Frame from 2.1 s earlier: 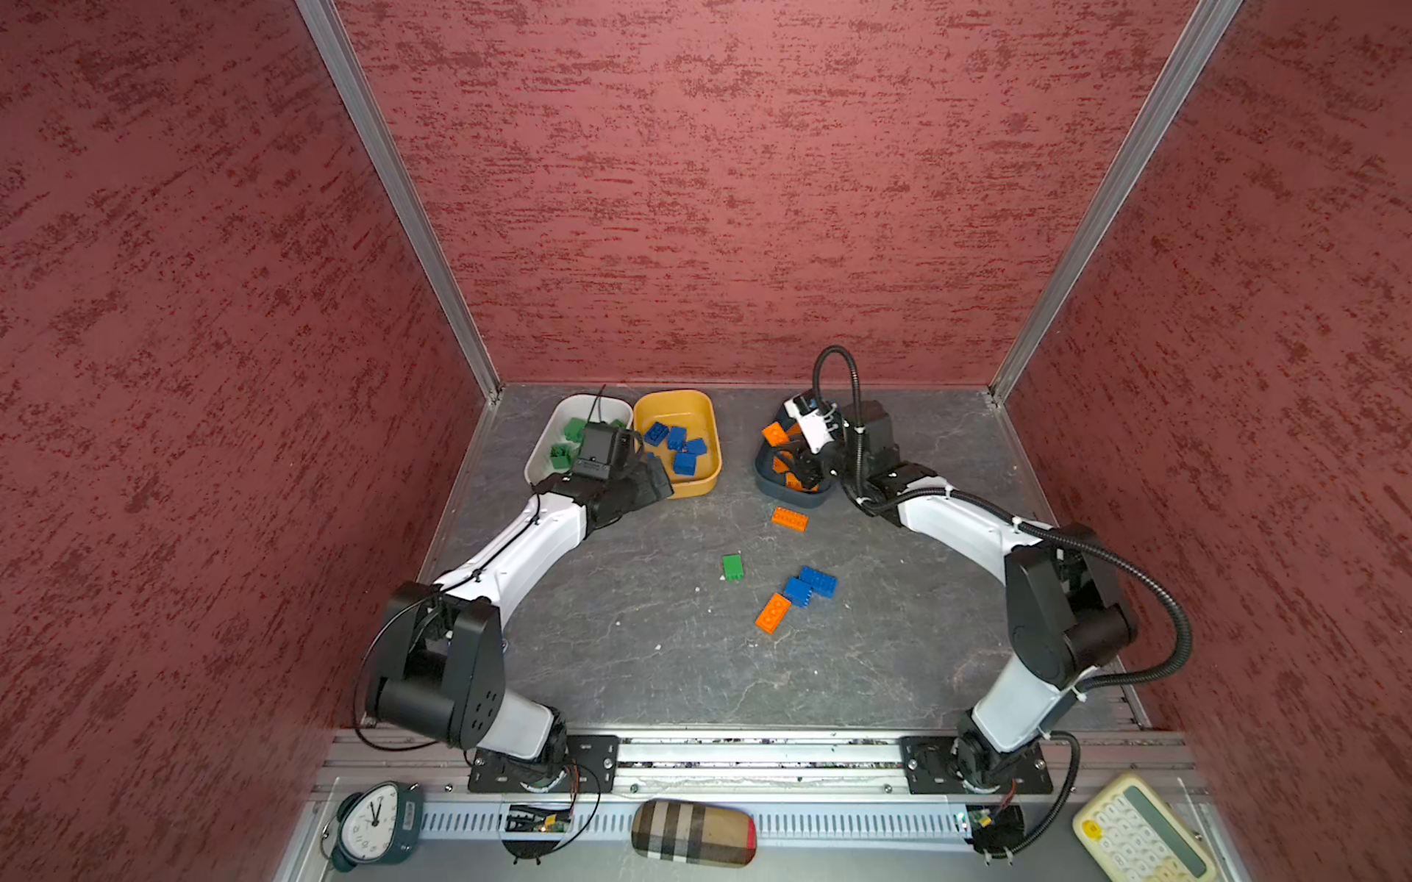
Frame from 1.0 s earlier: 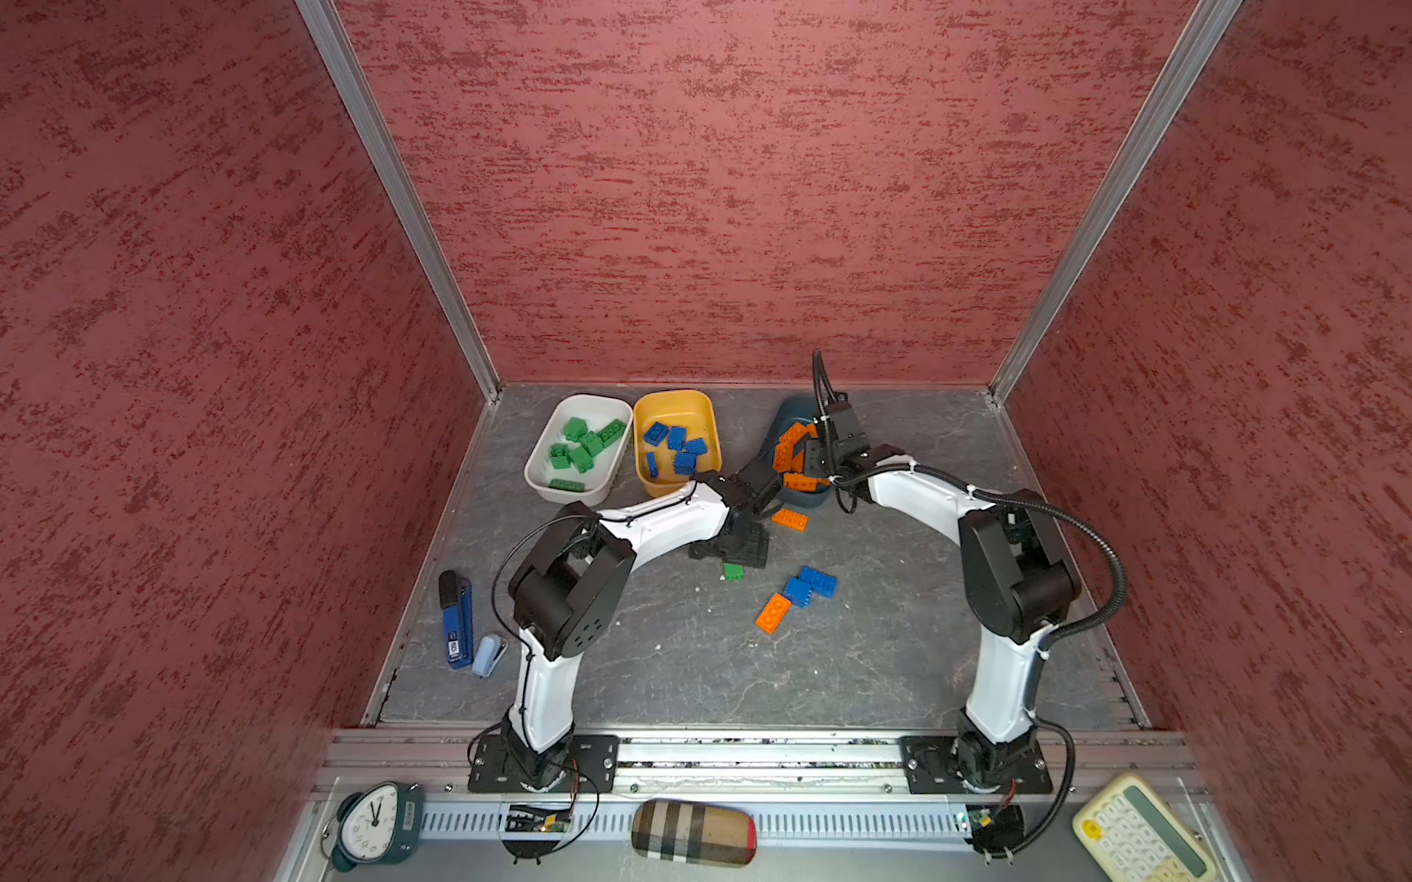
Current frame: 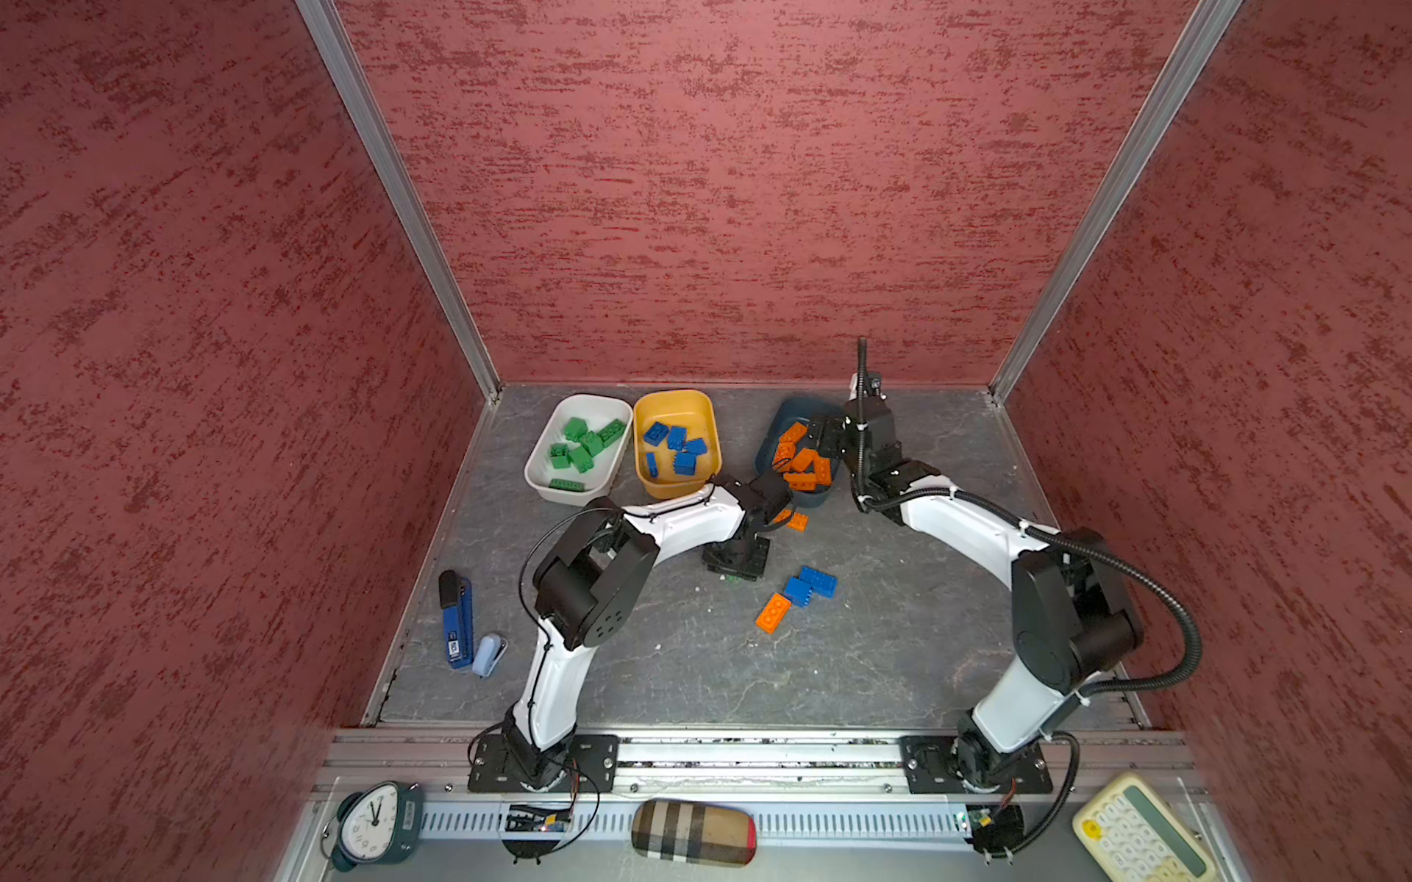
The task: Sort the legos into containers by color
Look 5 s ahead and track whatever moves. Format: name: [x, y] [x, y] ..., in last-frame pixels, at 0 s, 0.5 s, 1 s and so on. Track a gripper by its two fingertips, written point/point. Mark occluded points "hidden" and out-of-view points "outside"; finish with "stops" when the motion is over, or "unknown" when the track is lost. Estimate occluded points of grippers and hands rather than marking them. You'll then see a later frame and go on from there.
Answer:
orange lego brick: [790, 518] [790, 518] [790, 518] [790, 518] [790, 518] [790, 518] hidden hidden hidden hidden [803, 456]
robot's left gripper: [726, 571]/[746, 576] [707, 531]/[724, 534] [590, 451]/[606, 446] [580, 452]/[604, 442] [575, 456]/[620, 437] [580, 439]/[626, 418] [567, 463]/[613, 439] [567, 468]/[611, 442] [569, 468]/[612, 442] [577, 467]/[622, 442] [629, 478]/[679, 468]
robot's right gripper: [813, 415]/[863, 422] [824, 399]/[876, 407] [825, 408]/[878, 413] [829, 425]/[882, 429] [790, 469]/[837, 466] [768, 503]/[816, 512] [771, 512]/[818, 527] [774, 514]/[812, 526] [777, 523]/[809, 528] [749, 503]/[780, 501] [782, 445]/[812, 448]

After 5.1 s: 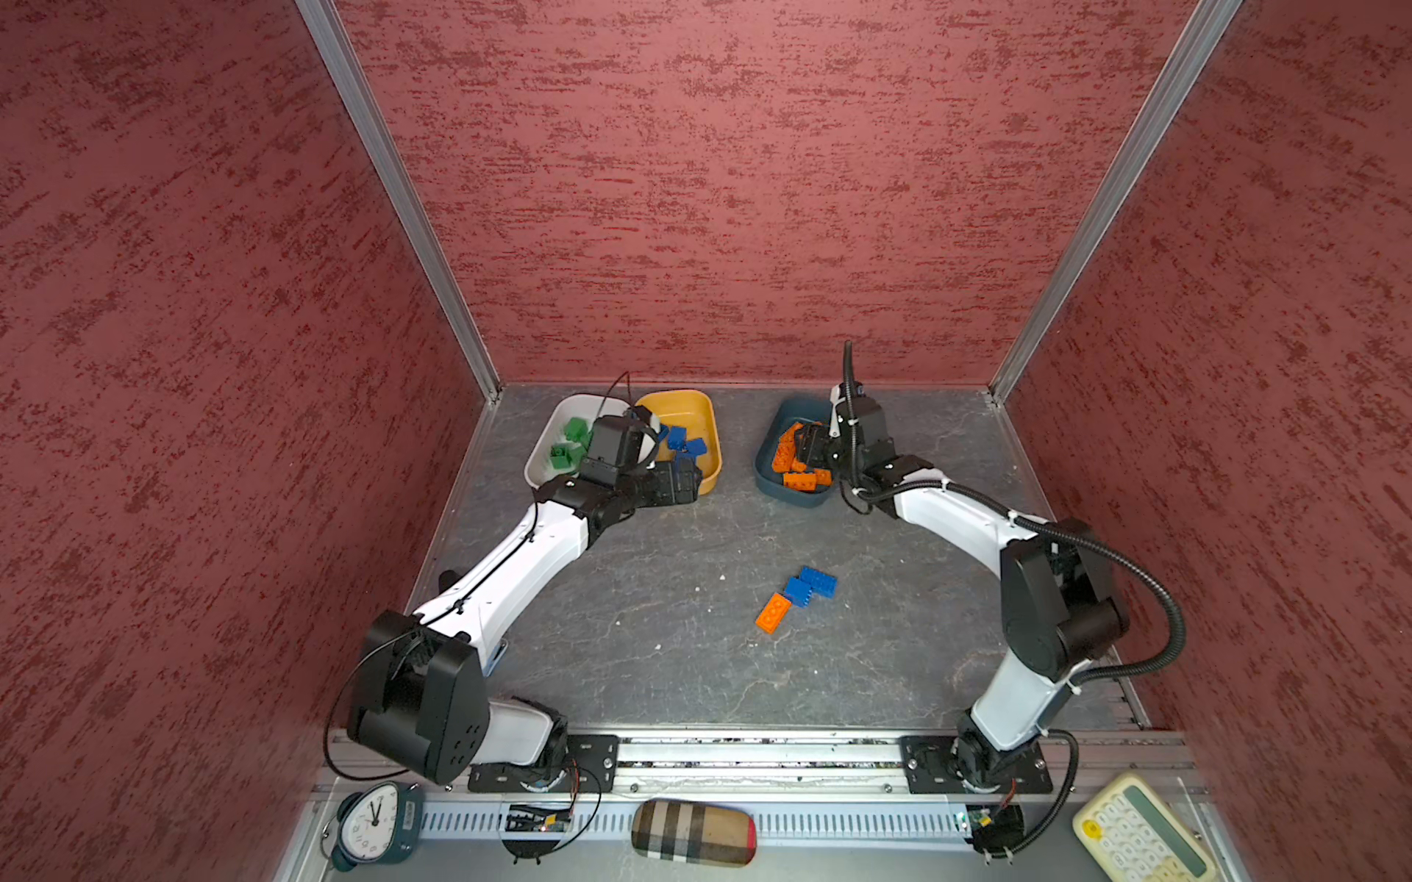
small blue lego brick: [794, 591] [794, 591] hidden hidden hidden hidden hidden hidden [699, 432] hidden [695, 421]
robot's left gripper: [651, 481]/[701, 476] [760, 533]/[799, 561] [791, 561]/[817, 597] [789, 579]/[811, 607] [791, 580]/[809, 599] [764, 556]/[785, 571] [693, 454]/[717, 458] [686, 412]/[709, 412] [681, 408]/[713, 406] [680, 412]/[729, 413] [649, 436]/[700, 434]
robot's right gripper: [796, 435]/[825, 440] [807, 427]/[835, 431] [791, 412]/[832, 417] [831, 424]/[878, 436] [850, 429]/[899, 446] [859, 430]/[907, 450] [865, 425]/[911, 448] [894, 422]/[939, 451] [888, 452]/[937, 473] [832, 511]/[879, 513] [757, 580]/[810, 580]

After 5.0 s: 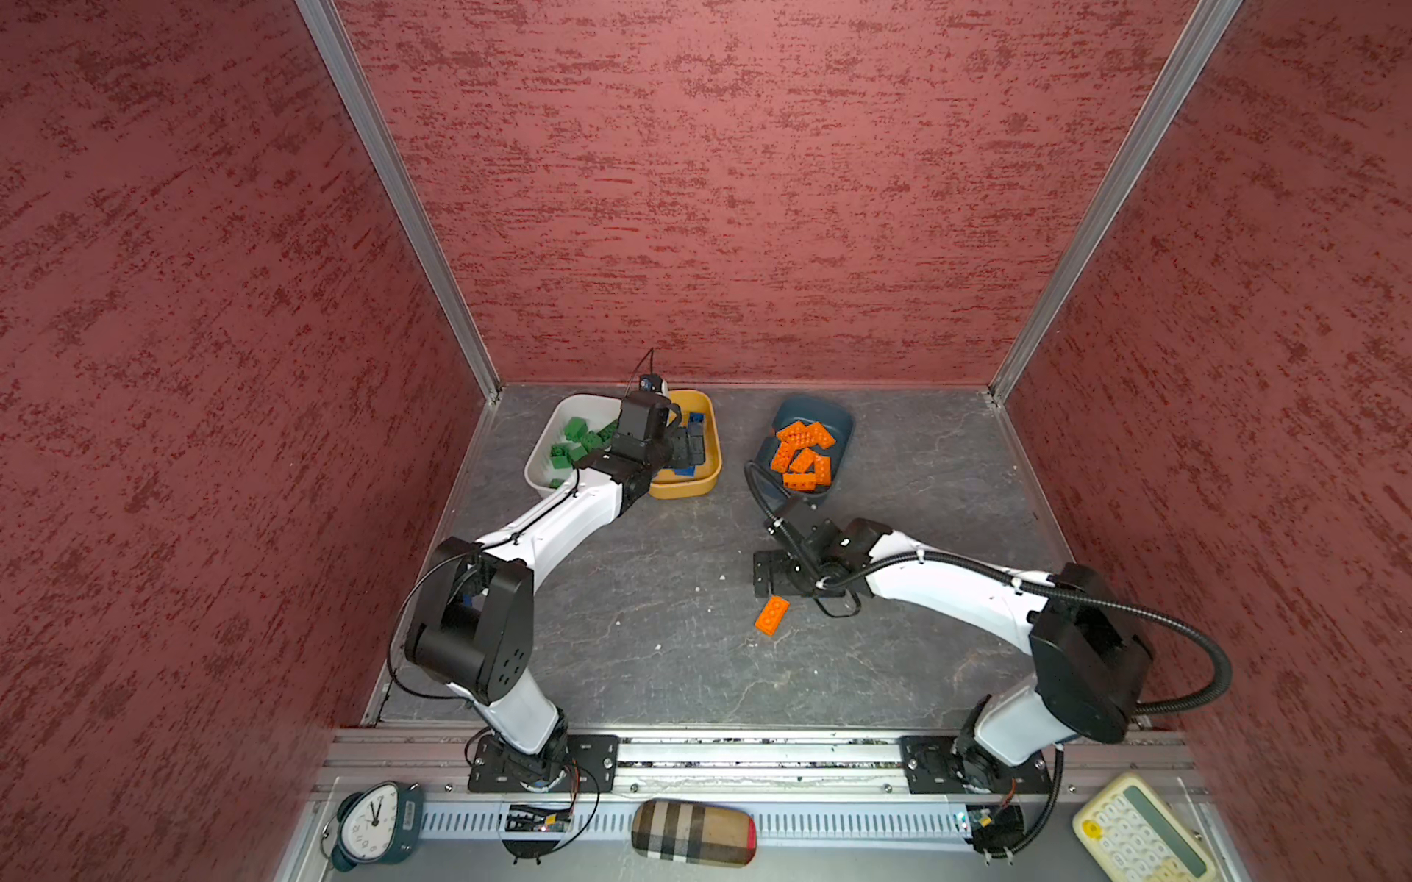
orange lego brick: [772, 613] [770, 615] [774, 621] [783, 626] hidden hidden hidden [806, 456] stops
robot's left gripper: [649, 436]/[700, 434] [640, 450]/[691, 446] [631, 450]/[682, 445] [630, 450]/[681, 445] [629, 449]/[681, 444] [667, 459]/[718, 459] [692, 469]/[742, 473] [730, 470]/[779, 488] [770, 510]/[815, 540] [798, 556]/[842, 589] [797, 569]/[834, 599]
robot's right gripper: [757, 580]/[810, 581] [740, 612]/[793, 609] [758, 612]/[799, 612] [778, 618]/[799, 619] [784, 590]/[802, 590] [803, 470]/[819, 472] [798, 426]/[812, 427] [791, 443]/[821, 445] [842, 434]/[890, 447] [905, 466]/[950, 497] [917, 459]/[964, 490]

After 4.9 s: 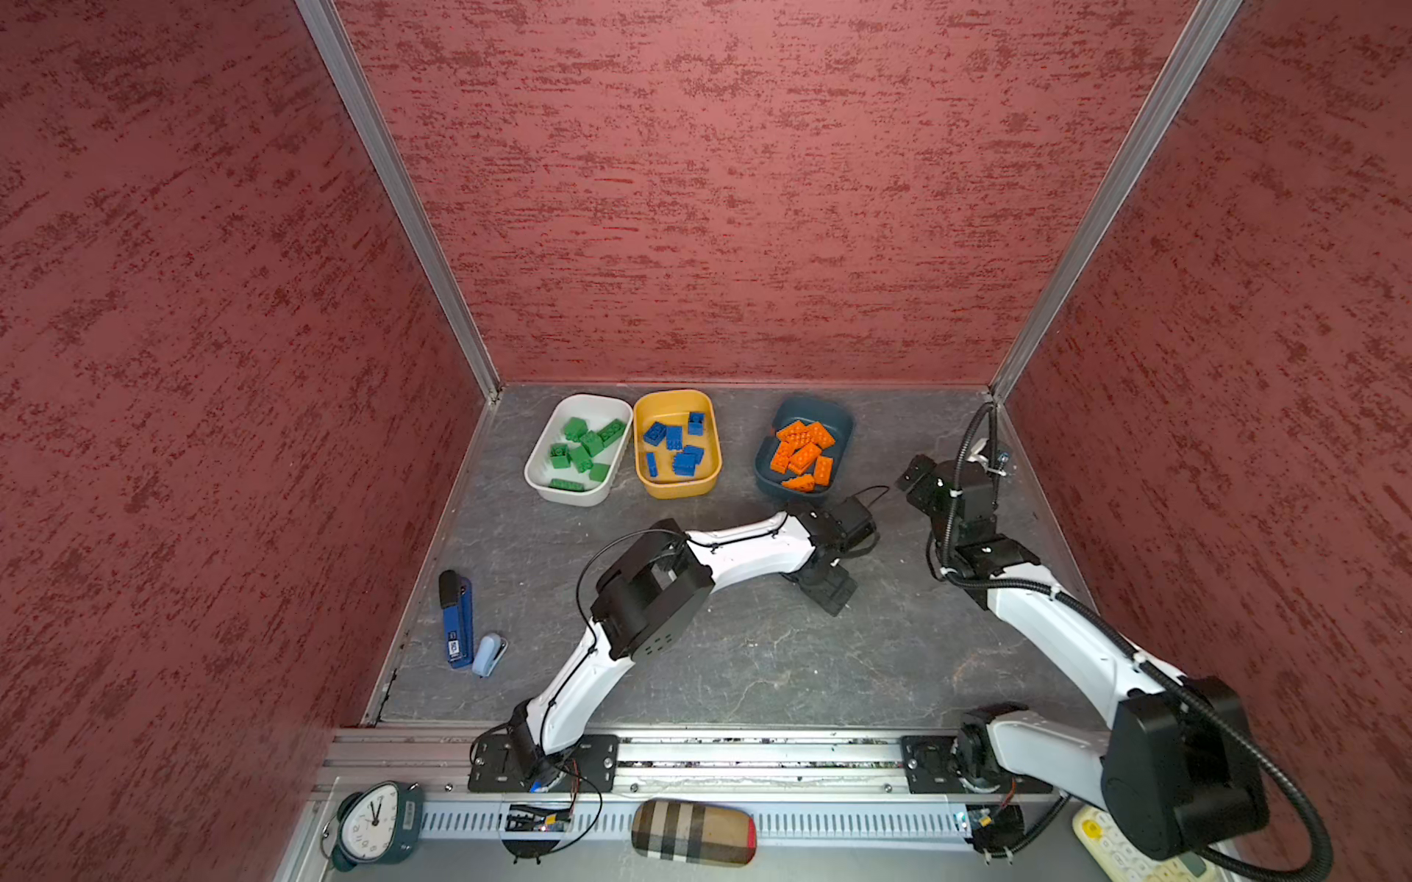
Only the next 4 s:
robot's left gripper: [792, 568]/[834, 602] [802, 573]/[829, 595] [711, 479]/[743, 486] [674, 438]/[703, 441] [683, 425]/[718, 434] [664, 423]/[710, 433] [552, 479]/[606, 469] [513, 515]/[564, 494] [552, 503]/[602, 498]
robot's right gripper: [917, 459]/[963, 490] [911, 460]/[958, 488] [860, 441]/[903, 460] [840, 431]/[885, 448] [847, 431]/[893, 448] [874, 447]/[922, 468] [940, 461]/[995, 485] [924, 503]/[976, 514] [919, 492]/[971, 500]

